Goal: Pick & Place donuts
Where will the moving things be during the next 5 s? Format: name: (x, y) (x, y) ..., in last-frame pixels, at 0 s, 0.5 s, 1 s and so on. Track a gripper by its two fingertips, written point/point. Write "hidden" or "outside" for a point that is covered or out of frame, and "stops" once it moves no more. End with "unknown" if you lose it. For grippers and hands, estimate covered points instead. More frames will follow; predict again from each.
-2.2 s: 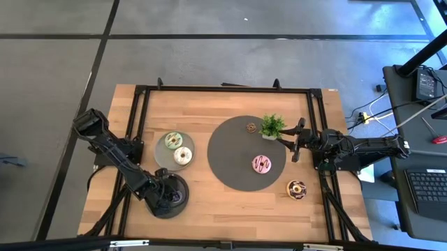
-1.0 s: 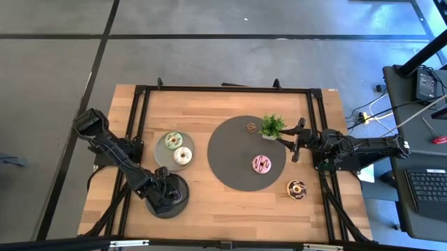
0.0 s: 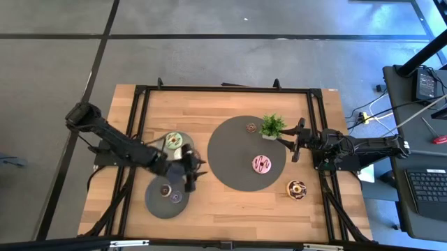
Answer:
robot's left gripper: (206, 164)/(207, 172) (213, 152)/(213, 160) (211, 146)/(212, 154) (206, 148)/(207, 156) stops
robot's right gripper: (277, 138)/(278, 132) (279, 132)/(281, 124) (257, 127)/(259, 120) (241, 132)/(242, 125) (244, 135)/(247, 129) (246, 132)/(249, 127) (247, 131)/(247, 130) (247, 132)/(248, 130) stops

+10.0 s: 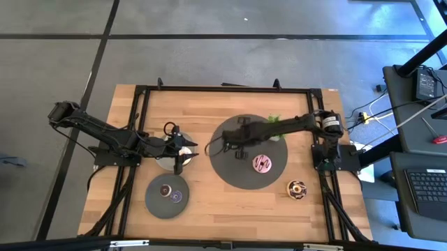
small brown drizzled donut: hidden hidden (212, 169) (208, 167) (206, 164) (205, 163) (205, 163) (205, 163) (205, 162) (198, 167) (181, 191)
robot's left gripper: (198, 146)/(199, 154) (198, 146)/(199, 154) (199, 153)/(199, 161) (201, 149)/(201, 157) (199, 157)/(197, 165) (203, 159)/(201, 165) (203, 163)/(202, 168) (203, 164)/(202, 167) (203, 165)/(202, 166) (198, 166)/(198, 166) (179, 192)/(179, 193)
robot's right gripper: (239, 138)/(239, 137) (224, 171)/(224, 170) (216, 175)/(215, 174) (209, 170)/(209, 170) (208, 167)/(208, 166) (207, 166)/(206, 165) (206, 165)/(205, 164) (205, 164)/(205, 163) (205, 165)/(204, 163) (217, 171)/(214, 163) (221, 169)/(220, 161)

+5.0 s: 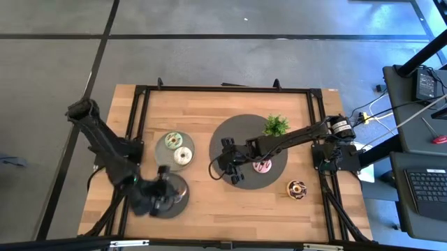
small brown drizzled donut: (181, 191) hidden hidden hidden hidden (165, 200) (165, 200) (165, 200) hidden hidden hidden
robot's left gripper: (179, 192)/(179, 193) (166, 203)/(166, 204) (165, 206)/(165, 206) (165, 205)/(165, 206) (165, 204)/(165, 207) (163, 200)/(163, 206) (172, 196)/(173, 202) (181, 190)/(183, 198) (196, 187)/(197, 196) (204, 179)/(205, 188) (206, 174)/(207, 182)
robot's right gripper: (221, 169)/(220, 161) (219, 169)/(218, 161) (219, 169)/(218, 160) (219, 168)/(218, 160) (219, 168)/(218, 160) (219, 168)/(218, 160) (234, 170)/(234, 162) (255, 167)/(257, 160) (262, 169)/(263, 162) (262, 173)/(263, 166) (263, 171)/(263, 166)

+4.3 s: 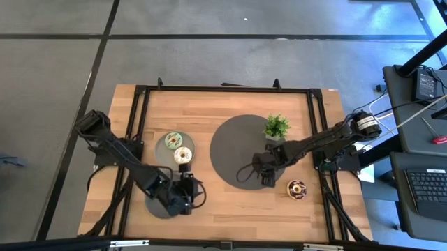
pink frosted donut: hidden hidden hidden (231, 153) (215, 162) (211, 165) stops
robot's left gripper: (202, 184)/(203, 192) (206, 175)/(206, 184) (202, 172)/(202, 180) (189, 182)/(189, 190) (181, 185)/(182, 193) (182, 185)/(183, 193) (183, 183)/(184, 191) (190, 175)/(192, 183) (196, 165)/(198, 172) (213, 159)/(214, 166) (211, 159)/(212, 165)
robot's right gripper: (262, 173)/(263, 166) (263, 173)/(263, 166) (259, 169)/(259, 168) (231, 157)/(231, 156) (215, 168)/(215, 167) (214, 170)/(213, 168) (215, 172)/(213, 166) (225, 175)/(222, 169) (243, 154)/(244, 147) (252, 147)/(253, 139) (252, 147)/(252, 140)

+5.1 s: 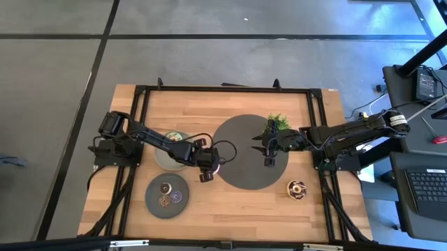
pink frosted donut: (211, 166) (198, 162) (185, 158) (173, 156) (166, 154) (168, 153) (171, 155) (172, 154) (172, 154) (172, 154) hidden
robot's left gripper: (211, 159)/(212, 165) (211, 161)/(211, 163) (200, 160)/(200, 160) (168, 155)/(168, 155) (161, 152)/(161, 152) (162, 152)/(162, 152) (162, 152)/(163, 153) (161, 153)/(162, 154) (160, 152)/(163, 155) (160, 150)/(164, 153) (194, 152)/(198, 157)
robot's right gripper: (252, 147)/(252, 140) (252, 147)/(252, 140) (252, 147)/(253, 140) (252, 147)/(253, 140) (251, 147)/(252, 140) (252, 147)/(253, 140) (252, 147)/(253, 140) (252, 147)/(253, 140) (252, 147)/(253, 140) (252, 148)/(253, 141) (279, 174)/(280, 168)

